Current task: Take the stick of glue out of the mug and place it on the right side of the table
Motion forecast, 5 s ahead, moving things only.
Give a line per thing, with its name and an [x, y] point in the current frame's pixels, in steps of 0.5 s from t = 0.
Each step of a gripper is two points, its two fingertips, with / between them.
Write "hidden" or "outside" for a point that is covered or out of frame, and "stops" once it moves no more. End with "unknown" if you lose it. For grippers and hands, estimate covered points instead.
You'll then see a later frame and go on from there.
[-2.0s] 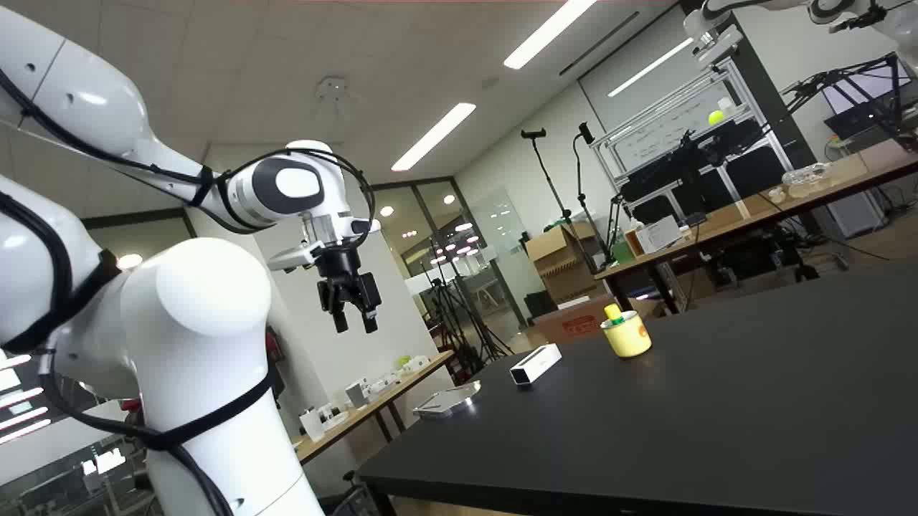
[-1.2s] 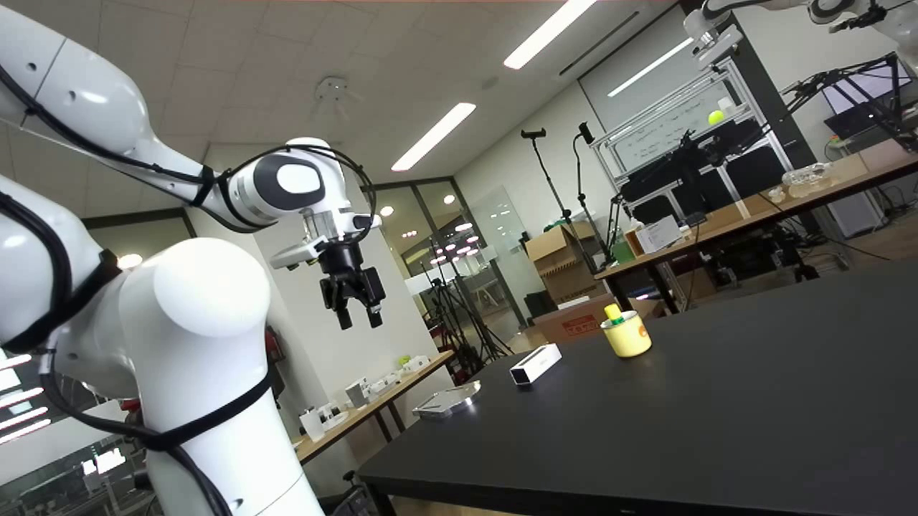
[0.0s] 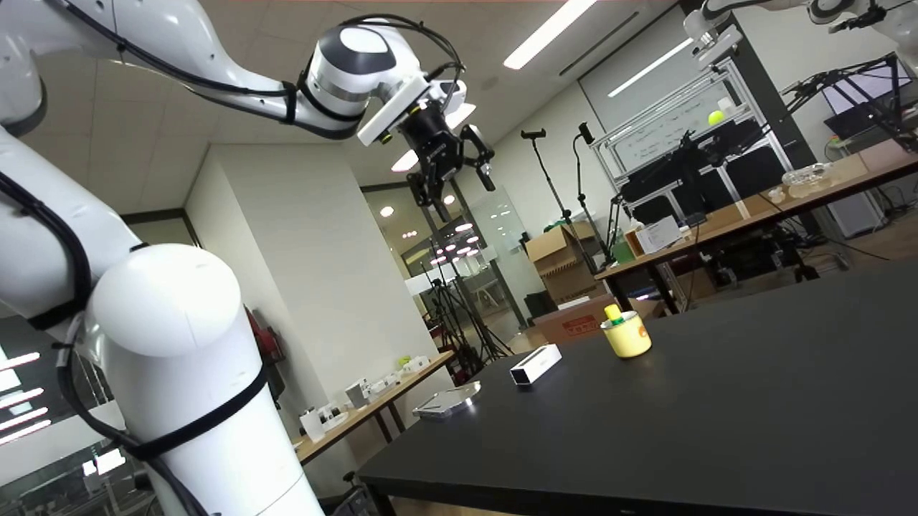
gripper: [492, 189]/[452, 218] [493, 186]/[452, 215] [496, 185]/[455, 215] [569, 182]/[527, 213] [613, 200]/[576, 228] [610, 212]/[575, 236] [611, 211]/[576, 236] [630, 228]/[596, 252] [627, 269]/[593, 287] [631, 291]/[597, 307] [632, 300]/[599, 316]

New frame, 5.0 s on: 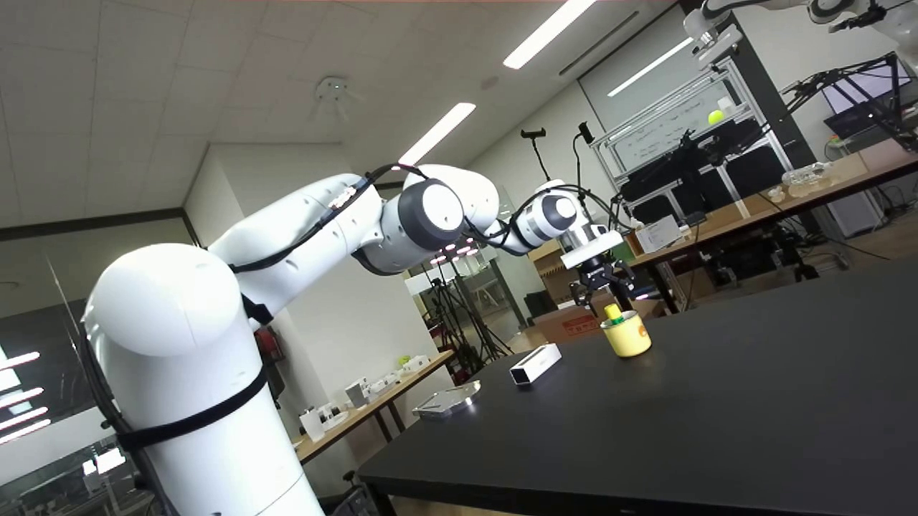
green and yellow glue stick: [621, 328] [621, 328] [621, 328] [613, 301] [605, 275] [619, 242] [692, 194] [784, 196] [867, 220] [881, 258] [895, 290]
gripper: [632, 300]/[599, 316] [631, 303]/[601, 318] [624, 315]/[610, 322] [618, 307]/[605, 312] [606, 264]/[595, 271] [614, 230]/[603, 238] [681, 178]/[667, 190] [803, 154]/[780, 169] [876, 194]/[845, 209] [895, 244]/[863, 255] [911, 270]/[877, 279]

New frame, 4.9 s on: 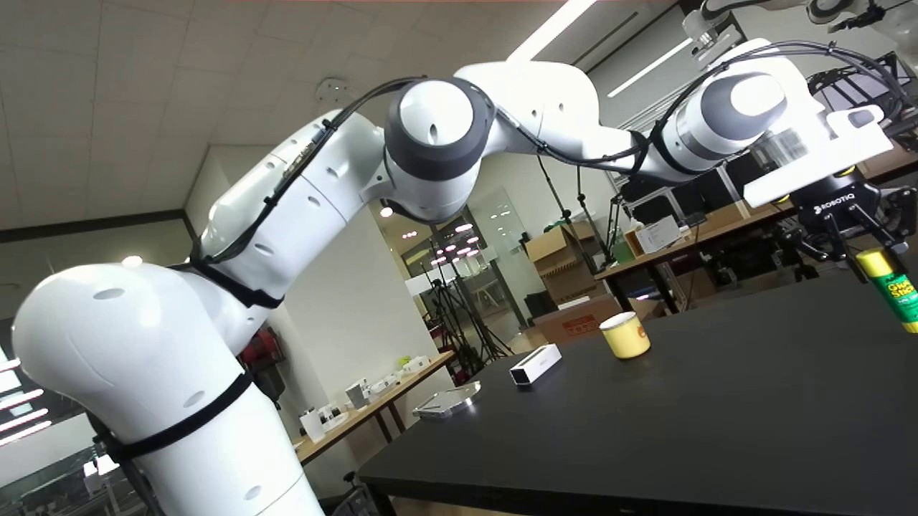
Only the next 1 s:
green and yellow glue stick: [894, 291] [902, 283] [910, 275]
gripper: [907, 267]/[873, 276] outside outside/[887, 277]

